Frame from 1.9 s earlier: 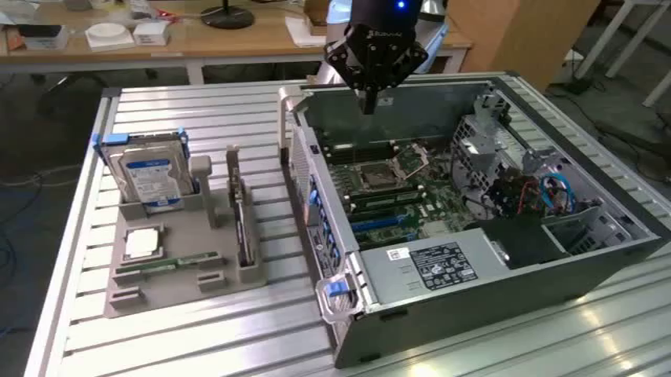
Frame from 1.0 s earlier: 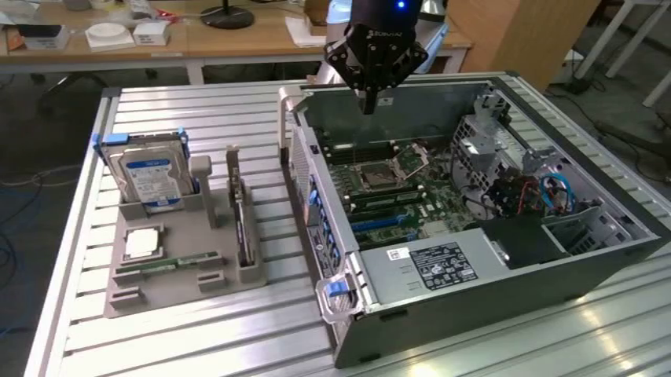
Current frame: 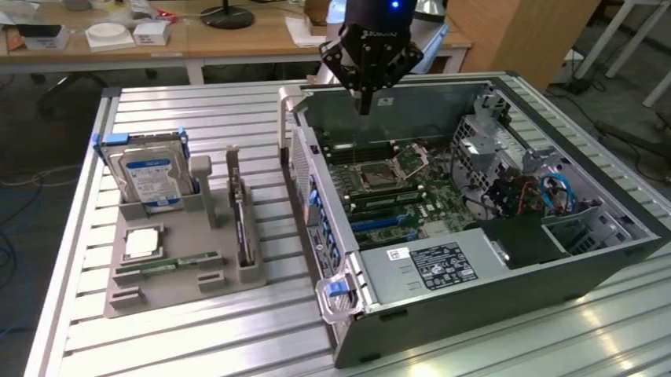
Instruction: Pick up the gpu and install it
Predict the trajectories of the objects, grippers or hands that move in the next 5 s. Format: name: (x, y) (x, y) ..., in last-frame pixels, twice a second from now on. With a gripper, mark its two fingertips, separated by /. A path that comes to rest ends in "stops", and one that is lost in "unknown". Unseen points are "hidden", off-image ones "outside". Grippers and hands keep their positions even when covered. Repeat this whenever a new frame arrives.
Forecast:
gripper: (360, 112)/(360, 112) (350, 113)/(350, 113) (341, 114)/(341, 114) (334, 115)/(333, 115) (326, 116)/(326, 116) (319, 117)/(319, 117) (312, 117)/(312, 117) (306, 118)/(306, 118) (299, 119)/(299, 119) (293, 120)/(292, 120) (286, 121)/(285, 121)

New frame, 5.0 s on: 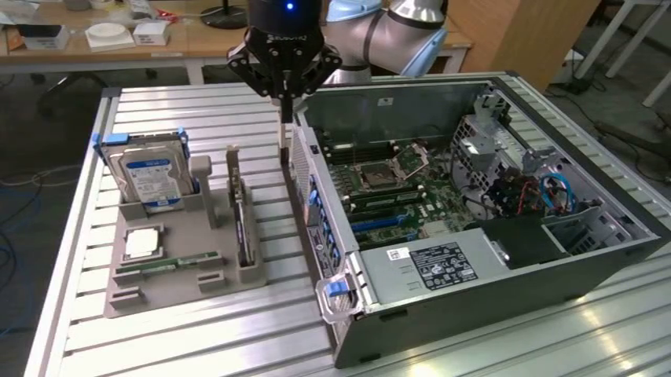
gripper: (286, 121)/(285, 121) (279, 122)/(278, 122) (272, 123)/(272, 123) (265, 123)/(265, 123) (259, 124)/(258, 124) (252, 125)/(252, 125) (245, 126)/(245, 126) (238, 127)/(238, 127) (233, 128)/(233, 128) stops

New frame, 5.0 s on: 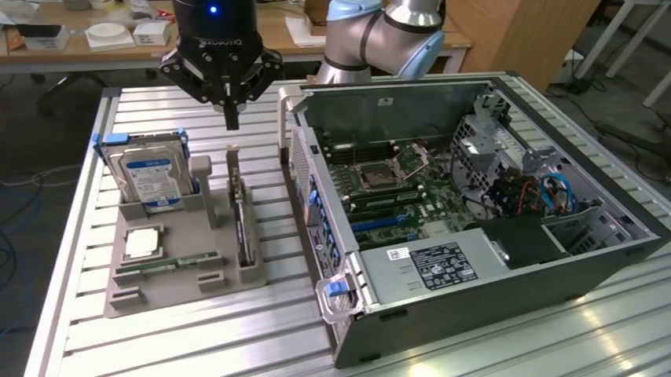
gripper: (233, 128)/(233, 128) (233, 128)/(232, 128) (241, 127)/(224, 128) (250, 126)/(214, 127) (254, 125)/(209, 128) (253, 128)/(208, 131) (254, 133)/(209, 137) (254, 139)/(210, 143) (255, 146)/(211, 150) (255, 152)/(212, 157) (256, 160)/(213, 165)

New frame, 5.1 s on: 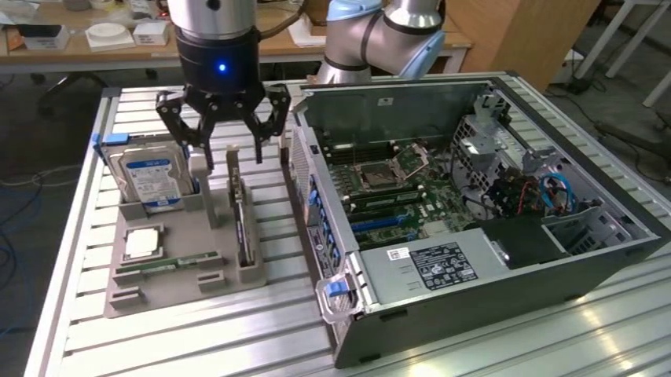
gripper: (256, 162)/(213, 167) (257, 168)/(214, 173) (257, 173)/(215, 179) (258, 179)/(216, 184) (258, 184)/(217, 189) (258, 189)/(218, 194) (256, 194)/(215, 199) (256, 198)/(216, 204) (255, 202)/(216, 207) stops

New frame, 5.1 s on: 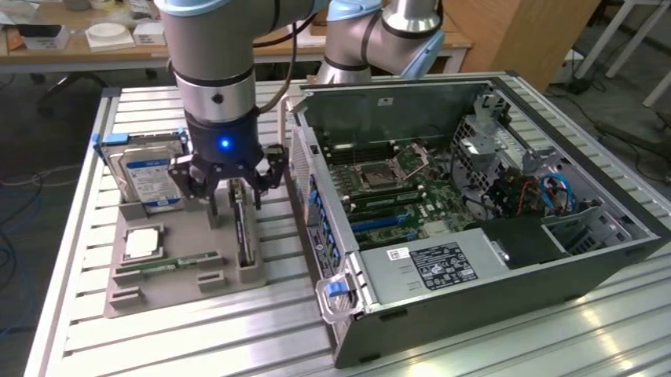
gripper: (256, 207)/(217, 212) (256, 210)/(218, 215) (257, 212)/(219, 217) (257, 215)/(220, 220) (259, 216)/(221, 221) (259, 217)/(222, 222) (254, 218)/(227, 222) stops

